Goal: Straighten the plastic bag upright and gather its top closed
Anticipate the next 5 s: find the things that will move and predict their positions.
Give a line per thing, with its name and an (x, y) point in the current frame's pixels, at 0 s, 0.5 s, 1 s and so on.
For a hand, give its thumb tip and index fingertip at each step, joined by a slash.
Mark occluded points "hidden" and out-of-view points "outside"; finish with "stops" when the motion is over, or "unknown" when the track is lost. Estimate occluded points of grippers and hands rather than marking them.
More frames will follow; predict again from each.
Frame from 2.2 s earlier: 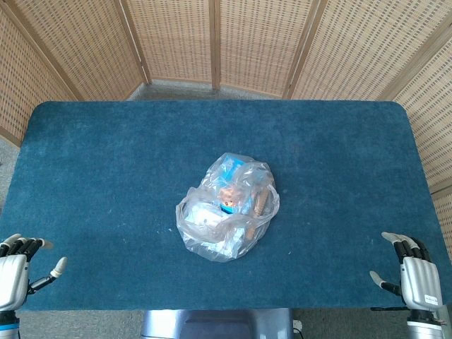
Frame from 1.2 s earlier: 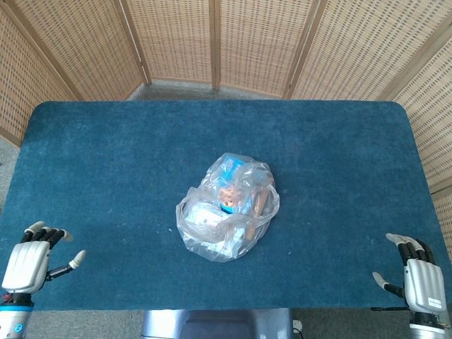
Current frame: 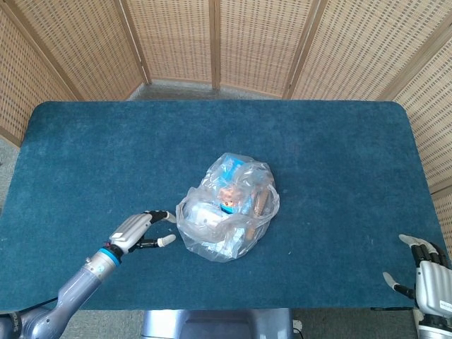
translucent plastic bag of snacks: (228, 209) (228, 209) (229, 209) (230, 209) (230, 209) (230, 209) (231, 208) (232, 207) (232, 206) (231, 204) (228, 199)
left robot hand: (174, 237)/(177, 221) (188, 232)/(197, 218) (199, 207)/(211, 201) (196, 192)/(210, 191) (186, 199)/(200, 197) (200, 188)/(217, 188) (222, 161)/(243, 168) (231, 144)/(258, 157) (210, 138)/(249, 151) (183, 134)/(228, 147) (152, 133)/(185, 153)
right robot hand: (384, 273)/(400, 236) (389, 275)/(407, 239) (394, 278)/(412, 241) (396, 280)/(416, 243) (394, 279)/(414, 242) (395, 279)/(415, 242) (395, 279)/(415, 242) (396, 279)/(417, 243) (394, 279)/(415, 242) (391, 277)/(411, 240) (389, 277)/(409, 239)

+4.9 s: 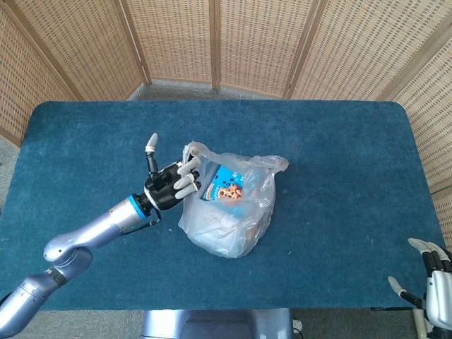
translucent plastic bag of snacks: (229, 200) (226, 196) (221, 205) (217, 208) (218, 208) (218, 208) (219, 207) (221, 207) stops
left robot hand: (155, 134)/(194, 150) (136, 128)/(152, 164) (135, 131)/(151, 170) (137, 140)/(161, 177) (144, 146)/(176, 179) (151, 146)/(191, 175) (158, 142)/(198, 170) (169, 136)/(208, 164) (177, 131)/(216, 158) (176, 128)/(215, 154) (173, 127)/(213, 153)
right robot hand: (389, 277)/(409, 239) (389, 277)/(409, 239) (389, 266)/(408, 228) (370, 228)/(388, 186) (334, 198)/(348, 156) (311, 185)/(322, 144) (290, 181)/(301, 141) (274, 174)/(286, 133) (262, 176)/(273, 135) (261, 182)/(271, 140) (267, 181)/(278, 137)

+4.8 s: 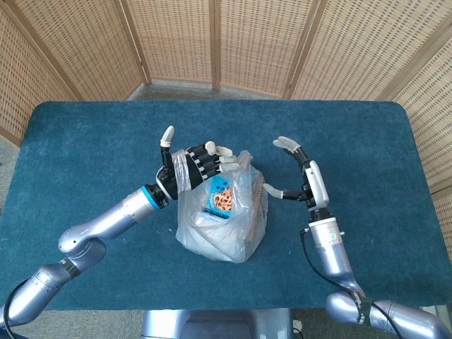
translucent plastic bag of snacks: (222, 207) (222, 207) (223, 208) (223, 207) (223, 206) (225, 205) (228, 201) (232, 198) (234, 196) (235, 197) (236, 200)
left robot hand: (172, 126)/(212, 152) (174, 127)/(215, 155) (184, 126)/(225, 154) (185, 123)/(226, 152) (183, 120)/(225, 148) (180, 122)/(222, 149) (169, 123)/(210, 150) (157, 122)/(198, 148) (155, 121)/(196, 148) (175, 123)/(214, 152) (201, 127)/(238, 157)
right robot hand: (264, 185)/(273, 142) (272, 176)/(285, 131) (256, 170)/(272, 124) (253, 175)/(266, 127) (253, 184)/(263, 133) (262, 170)/(281, 121) (282, 155)/(308, 109) (295, 153)/(327, 102) (300, 152)/(331, 99) (298, 152)/(328, 98) (293, 152)/(320, 96)

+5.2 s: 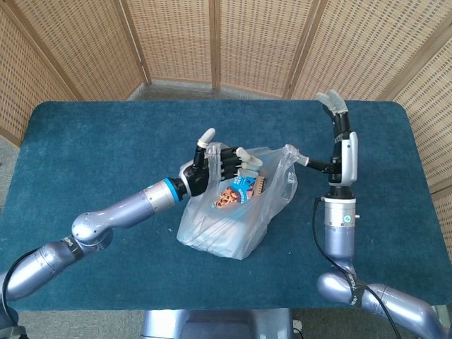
translucent plastic bag of snacks: (237, 201) (237, 203) (235, 205) (236, 205) (235, 203) (233, 201) (230, 199) (227, 197) stops
left robot hand: (213, 129)/(249, 159) (231, 132)/(263, 162) (249, 140)/(279, 170) (259, 147)/(287, 179) (251, 142)/(277, 176) (237, 129)/(261, 165) (222, 115)/(250, 149) (214, 109)/(242, 142) (216, 108)/(242, 138) (219, 113)/(246, 142) (217, 115)/(249, 133)
right robot hand: (290, 152)/(316, 95) (283, 152)/(309, 97) (275, 155)/(298, 99) (272, 154)/(294, 100) (274, 153)/(295, 102) (278, 156)/(297, 107) (282, 164)/(299, 115) (297, 172)/(315, 122) (308, 184)/(324, 135) (313, 184)/(331, 135) (314, 183)/(332, 134)

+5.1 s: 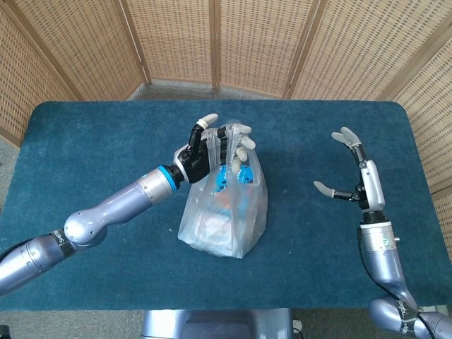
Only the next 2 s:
translucent plastic bag of snacks: (225, 194) (230, 176) (234, 158) (237, 151) (241, 150)
left robot hand: (217, 116)/(250, 131) (223, 108)/(233, 125) (231, 90)/(225, 109) (240, 66)/(232, 89) (244, 58)/(234, 83)
right robot hand: (314, 182)/(333, 134) (317, 183)/(336, 135) (321, 183)/(341, 136) (326, 187)/(347, 140) (330, 190)/(350, 144)

